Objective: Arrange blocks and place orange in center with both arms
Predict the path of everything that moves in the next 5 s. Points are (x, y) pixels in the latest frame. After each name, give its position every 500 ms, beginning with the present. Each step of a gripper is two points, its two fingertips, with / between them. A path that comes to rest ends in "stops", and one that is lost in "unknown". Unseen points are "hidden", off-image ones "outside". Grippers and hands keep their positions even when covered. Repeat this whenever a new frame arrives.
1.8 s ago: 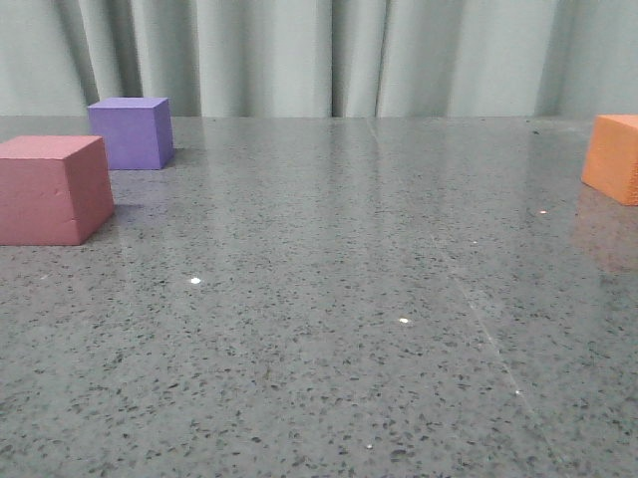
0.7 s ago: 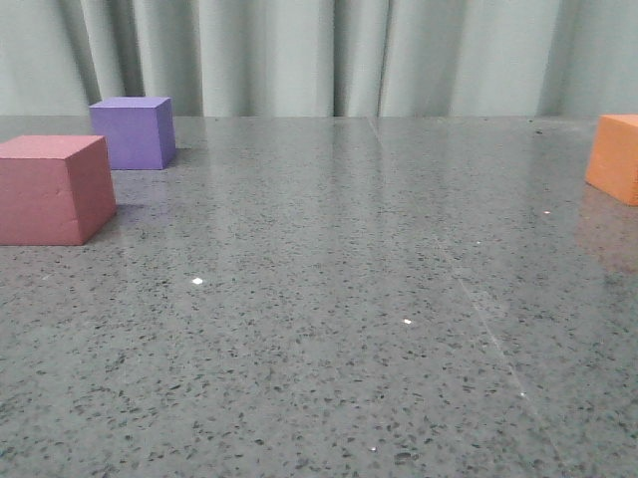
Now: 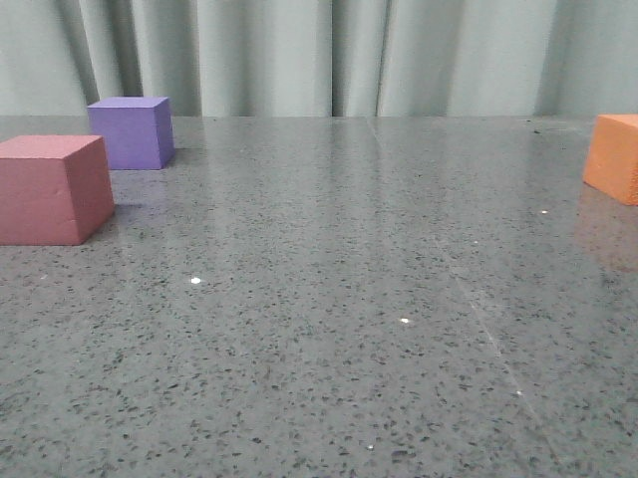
orange block: (628, 159) (628, 159) (628, 159) (628, 159) (628, 159) (632, 159) (577, 62) (428, 71) (327, 122) (302, 151) (300, 155)
right gripper: outside outside outside (623, 74)/(636, 76) (603, 141)/(636, 143) (605, 168)/(636, 170) (529, 68)/(605, 72) (380, 78)/(465, 71) (285, 131)/(365, 122) (260, 159)/(345, 158) (254, 108)/(353, 106)

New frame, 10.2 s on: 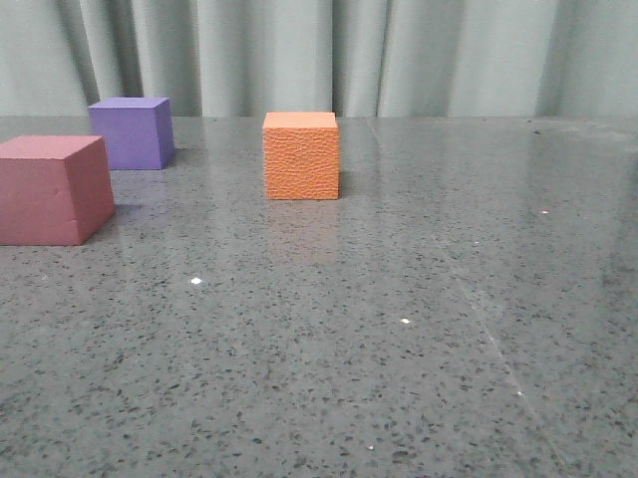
orange block: (300, 155) (300, 155) (300, 155) (300, 155) (300, 155) (300, 155) (300, 155) (300, 155) (299, 155) (268, 133) (168, 58)
left gripper: outside outside outside outside outside outside (248, 68)/(353, 58) (251, 125)/(353, 120) (258, 141)/(344, 144) (233, 121)/(308, 132) (134, 43)/(211, 56)

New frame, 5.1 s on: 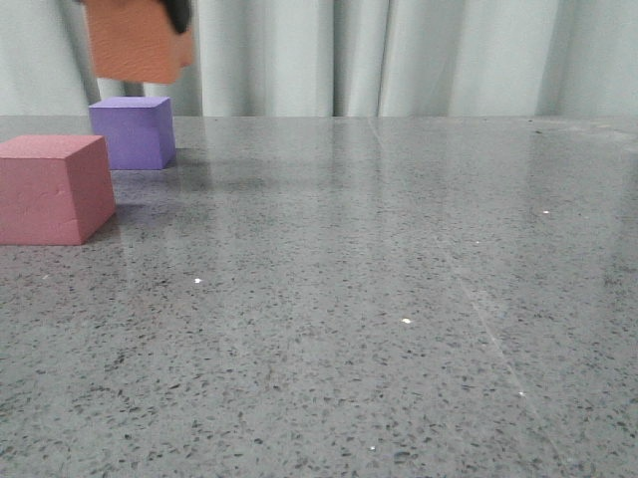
orange block: (138, 36) (84, 79) (88, 108) (91, 132) (100, 146) (101, 150) stops
left gripper: (104, 20)/(182, 33) (44, 68)/(128, 80) (49, 98)/(132, 109) (52, 122)/(133, 132) (57, 137)/(145, 146) (25, 74)/(132, 72) (3, 27)/(121, 17) outside outside outside outside

